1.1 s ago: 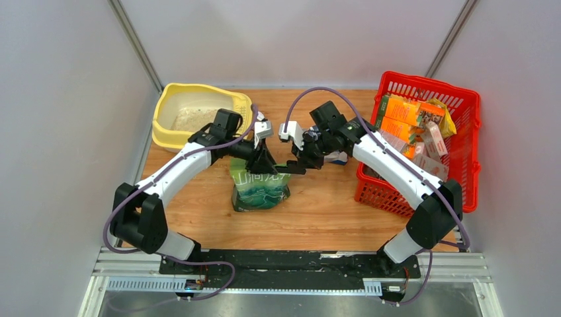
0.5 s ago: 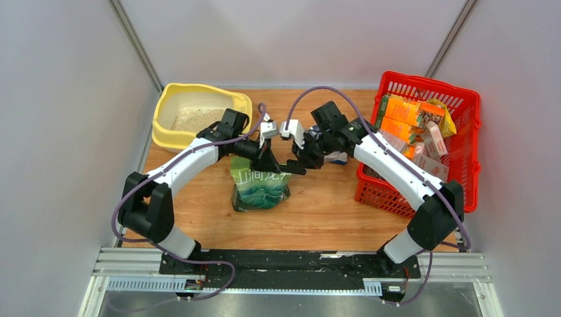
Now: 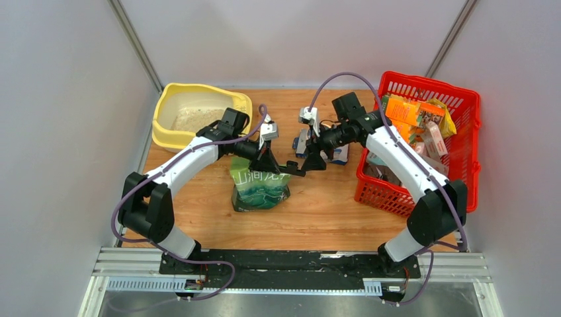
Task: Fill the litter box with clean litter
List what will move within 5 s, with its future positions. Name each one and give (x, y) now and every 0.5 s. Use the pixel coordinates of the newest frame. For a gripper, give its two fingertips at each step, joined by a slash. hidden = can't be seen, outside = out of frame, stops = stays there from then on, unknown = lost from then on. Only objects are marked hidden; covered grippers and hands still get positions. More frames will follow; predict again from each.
black bag clip: (291, 169) (291, 169) (292, 169) (297, 159) (299, 160) (300, 164) (299, 164) (294, 166) (289, 168) (284, 170) (279, 173)
robot's left gripper: (281, 172)/(281, 172) (282, 172)/(282, 172) (282, 171)/(282, 171) (282, 165)/(283, 170) (279, 168)/(279, 172) (278, 172)/(278, 173) (279, 171)/(279, 171) (266, 169)/(266, 174) (264, 177)/(264, 177) (263, 173)/(263, 177) (254, 179)/(254, 182)
robot's right gripper: (302, 169)/(304, 155) (295, 172)/(296, 161) (294, 170)/(294, 164) (298, 160)/(298, 159) (306, 160)/(306, 159) (305, 161)/(305, 159) (303, 161)/(303, 160) (300, 163)/(300, 162) (296, 167)/(296, 166) (288, 168)/(287, 167) (283, 170)/(282, 169)

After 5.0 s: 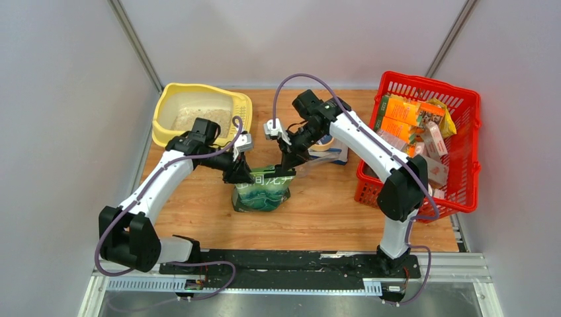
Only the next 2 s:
robot's left gripper: (254, 179)/(255, 182) (254, 179)/(254, 182) (251, 176)/(252, 181) (237, 148)/(243, 160) (204, 132)/(219, 144)
robot's right gripper: (283, 170)/(282, 169) (278, 170)/(278, 169) (278, 173)/(277, 168) (285, 161)/(286, 135) (315, 132)/(336, 113)

